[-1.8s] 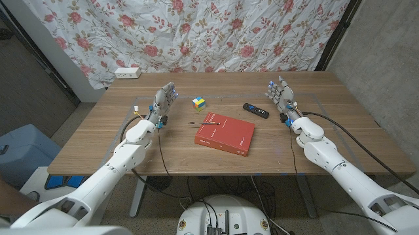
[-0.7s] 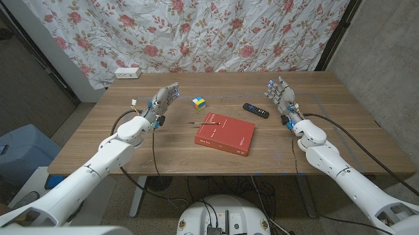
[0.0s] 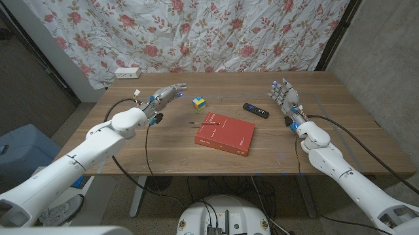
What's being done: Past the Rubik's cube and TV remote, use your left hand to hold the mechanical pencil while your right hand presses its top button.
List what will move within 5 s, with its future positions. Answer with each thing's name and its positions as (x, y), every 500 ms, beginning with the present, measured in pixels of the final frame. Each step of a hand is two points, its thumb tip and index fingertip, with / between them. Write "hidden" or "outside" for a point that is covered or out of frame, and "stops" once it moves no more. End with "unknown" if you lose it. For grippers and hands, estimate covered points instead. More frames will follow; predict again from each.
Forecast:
left robot hand: (186, 88)/(186, 84) (190, 96)/(189, 90) (192, 102)/(192, 95) (191, 108)/(194, 100) (190, 112)/(194, 104) (189, 116)/(194, 107) (190, 119)/(194, 110) (192, 122)/(195, 113) (194, 125)/(198, 118) (194, 127)/(199, 121) (195, 127)/(199, 123)

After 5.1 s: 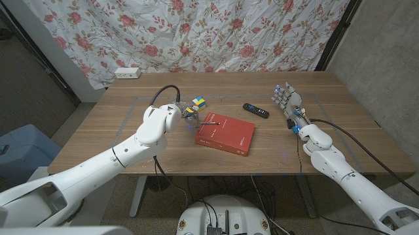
mechanical pencil: (204, 123) (204, 123) (204, 123) (204, 123) (204, 123) (204, 123) (203, 125) (203, 124) (202, 122) (203, 119) (204, 115)
left robot hand: (195, 127)/(199, 123) (195, 126)/(198, 123) (196, 126)/(198, 122) (196, 126)/(198, 122) (196, 125)/(198, 122) (196, 125)/(198, 122) (195, 124)/(198, 121) (195, 123)/(198, 120) (194, 121)/(197, 118) (194, 118)/(197, 115) (194, 114)/(196, 112)

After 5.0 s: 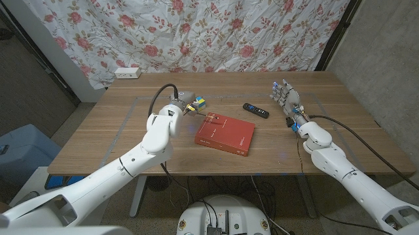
mechanical pencil: (204, 115) (204, 110) (208, 106) (212, 102) (217, 98) (220, 95) (224, 92) stops
left robot hand: (194, 114)/(196, 112) (195, 111)/(197, 108) (199, 108)/(200, 105) (204, 106)/(205, 102) (208, 103)/(209, 98) (213, 101)/(213, 96) (217, 99)/(216, 94) (220, 99)/(219, 94) stops
right robot hand: (283, 80)/(274, 84) (281, 76)/(272, 80) (277, 76)/(269, 77) (273, 76)/(266, 74) (267, 77)/(263, 70) (262, 77)/(259, 68) (258, 77)/(256, 66) (254, 78)/(253, 67) (251, 80)/(251, 67) (249, 82)/(249, 67) (247, 85)/(246, 69)

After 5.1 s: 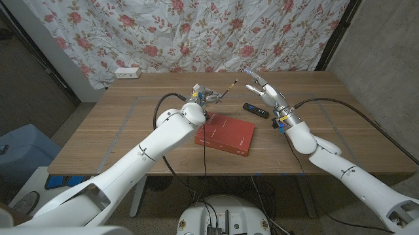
right robot hand: (246, 86)/(245, 70) (244, 87)/(242, 72) (241, 88)/(240, 74) (239, 89)/(237, 77) (238, 90)/(236, 78) (238, 91)/(235, 79) (239, 89)/(237, 78) (242, 86)/(240, 75) stops

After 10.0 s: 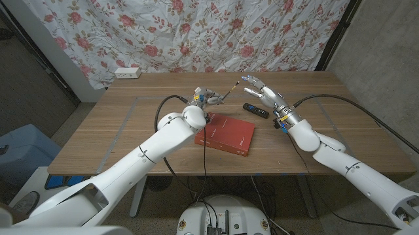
robot's right hand: (245, 83) (243, 83) (242, 83) stops

